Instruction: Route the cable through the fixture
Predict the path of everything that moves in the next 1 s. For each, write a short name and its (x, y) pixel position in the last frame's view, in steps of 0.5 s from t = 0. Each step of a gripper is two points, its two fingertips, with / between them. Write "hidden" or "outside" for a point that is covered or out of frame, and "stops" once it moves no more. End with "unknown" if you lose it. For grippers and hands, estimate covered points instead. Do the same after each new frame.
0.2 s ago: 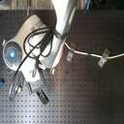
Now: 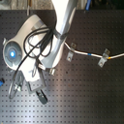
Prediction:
robot's right gripper: (36, 58)/(36, 57) (34, 55)/(34, 54) (34, 56)/(34, 55)

